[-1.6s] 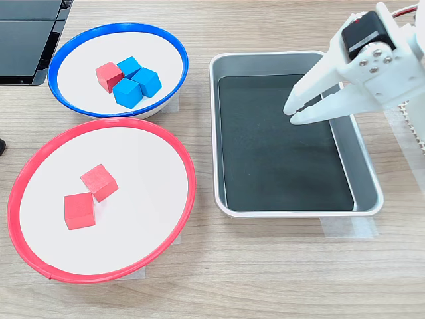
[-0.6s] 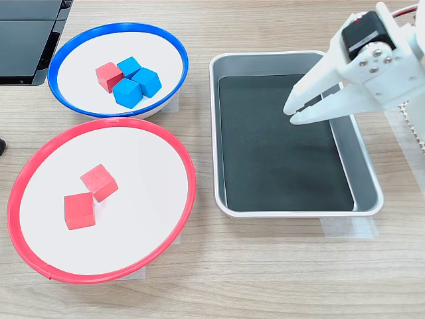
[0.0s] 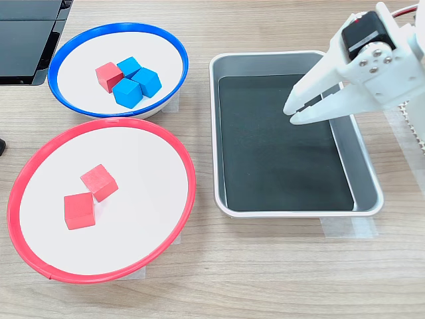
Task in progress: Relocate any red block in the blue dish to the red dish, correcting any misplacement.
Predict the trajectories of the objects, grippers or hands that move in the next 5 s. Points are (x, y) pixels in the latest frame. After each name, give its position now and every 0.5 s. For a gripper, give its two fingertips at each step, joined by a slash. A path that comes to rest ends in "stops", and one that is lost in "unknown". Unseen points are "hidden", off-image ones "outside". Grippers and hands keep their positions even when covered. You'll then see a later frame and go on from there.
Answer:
red block: (110, 77) (110, 77) (110, 77) (110, 77) (110, 77) (110, 77) (110, 77) (110, 77) (110, 77) (112, 78) (106, 68)
white gripper: (286, 112)/(292, 122) (285, 111)/(291, 121) (283, 110)/(290, 120) (257, 97)/(266, 104) (193, 66)/(208, 65) (128, 35)/(149, 27) (90, 27)/(114, 15) (92, 54)/(115, 41) (94, 82)/(116, 68) (102, 88)/(118, 74) (94, 77)/(111, 64)

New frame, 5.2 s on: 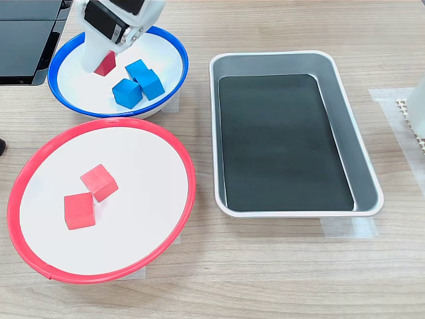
red block: (102, 61) (108, 120) (115, 178) (127, 195) (122, 208) stops
white gripper: (88, 70)/(107, 57) (95, 133)/(113, 116) (101, 195)/(120, 174) (118, 213)/(131, 190) (113, 225)/(127, 202) (91, 206)/(114, 185) (83, 127)/(105, 119) (164, 47)/(174, 56) (244, 66)/(249, 77) (267, 92)/(272, 102) (272, 105)/(277, 115)

